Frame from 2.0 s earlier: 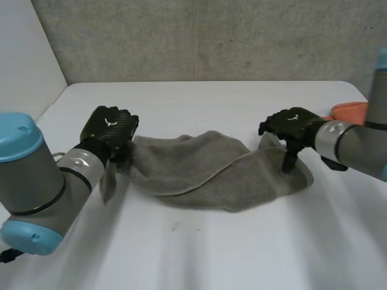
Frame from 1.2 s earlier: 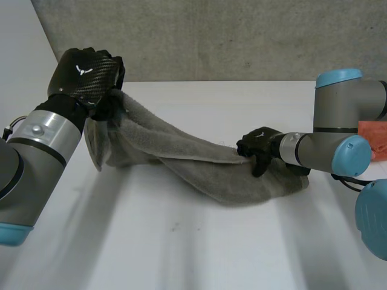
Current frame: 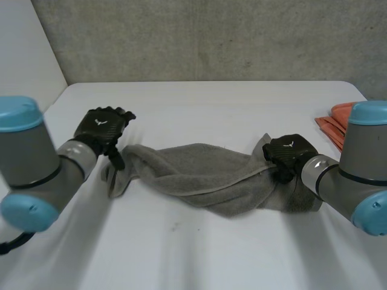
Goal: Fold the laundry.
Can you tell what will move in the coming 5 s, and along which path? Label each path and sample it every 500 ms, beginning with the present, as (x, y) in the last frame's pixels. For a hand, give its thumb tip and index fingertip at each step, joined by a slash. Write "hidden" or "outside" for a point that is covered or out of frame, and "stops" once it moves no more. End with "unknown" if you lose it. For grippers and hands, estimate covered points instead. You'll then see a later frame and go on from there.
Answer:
gray towel: (213, 179) (215, 179) (219, 179) (219, 176) (203, 142) (203, 136) (194, 51) (196, 142) (197, 157) stops
left robot hand: (121, 167)/(134, 117) (118, 199)/(127, 160) (126, 175)/(132, 150) (123, 164)/(128, 144) (94, 116)/(104, 94) (102, 112)/(111, 96) (92, 60)/(97, 38) (108, 162)/(117, 134) (99, 187)/(109, 152) (100, 177)/(111, 152) (97, 194)/(112, 160)
right robot hand: (276, 178)/(267, 157) (278, 183)/(267, 163) (278, 188)/(267, 167) (284, 178)/(271, 157) (315, 113)/(297, 90) (298, 105)/(282, 86) (292, 58)/(282, 34) (274, 175)/(258, 150) (277, 192)/(261, 167) (279, 195)/(262, 168) (276, 196)/(261, 172)

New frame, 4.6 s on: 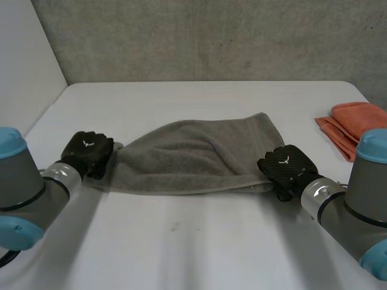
gray towel: (197, 159) (197, 159) (197, 159) (197, 159) (196, 158) (194, 155) (192, 153) (194, 155) (201, 121) (187, 63) (193, 136)
left robot hand: (100, 175)/(111, 152) (97, 198)/(112, 161) (95, 181)/(108, 151) (93, 164)/(103, 141) (91, 148)/(99, 131) (87, 139)/(94, 122) (83, 130)/(90, 113) (76, 126)/(82, 108) (82, 152)/(89, 138) outside (99, 158)/(108, 138)
right robot hand: (279, 195)/(262, 169) (276, 196)/(261, 172) (276, 196)/(262, 171) (277, 196)/(262, 170) (280, 193)/(266, 167) (296, 177)/(283, 154) (311, 162)/(299, 141) (335, 136)/(319, 117) (333, 156)/(311, 138) outside (283, 152)/(268, 132)

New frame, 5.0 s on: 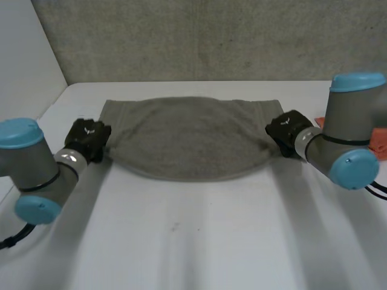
gray towel: (193, 136) (203, 172) (208, 167) (207, 161) (206, 161) (198, 161) (183, 162) (175, 163) (169, 164) (167, 168) (167, 170)
left robot hand: (99, 158)/(108, 138) (90, 190)/(106, 168) (106, 154)/(116, 120) (106, 145)/(117, 98) (105, 170)/(118, 117) (105, 175)/(116, 122) (94, 170)/(104, 115) (95, 165)/(103, 109) (99, 160)/(106, 102) (133, 178)/(139, 127) (150, 168)/(164, 114)
right robot hand: (283, 152)/(268, 132) (314, 189)/(295, 171) (297, 149)/(284, 130) (308, 141)/(294, 98) (318, 175)/(304, 141) (272, 176)/(261, 161) (169, 163)/(150, 153) (148, 173)/(122, 157) (147, 188)/(114, 165) (173, 188)/(150, 152) (199, 172)/(184, 127)

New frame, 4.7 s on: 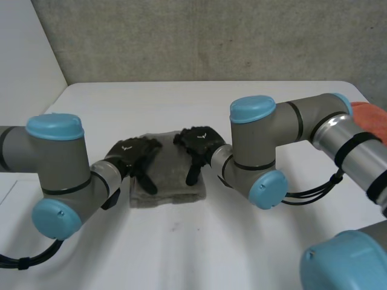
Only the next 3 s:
gray towel: (167, 170) (167, 170) (167, 170) (167, 170) (175, 163) (264, 125) (350, 95)
left robot hand: (154, 192)/(161, 146) (147, 152)/(166, 93) (156, 131)/(183, 61) (158, 135)/(185, 66) (158, 137)/(185, 68) (159, 142)/(185, 76) (161, 149)/(186, 85)
right robot hand: (190, 183)/(176, 141) (204, 165)/(190, 117) (188, 206)/(167, 160) (181, 195)/(160, 155) (189, 178)/(176, 151) (278, 126)/(263, 102) (368, 99)/(356, 69)

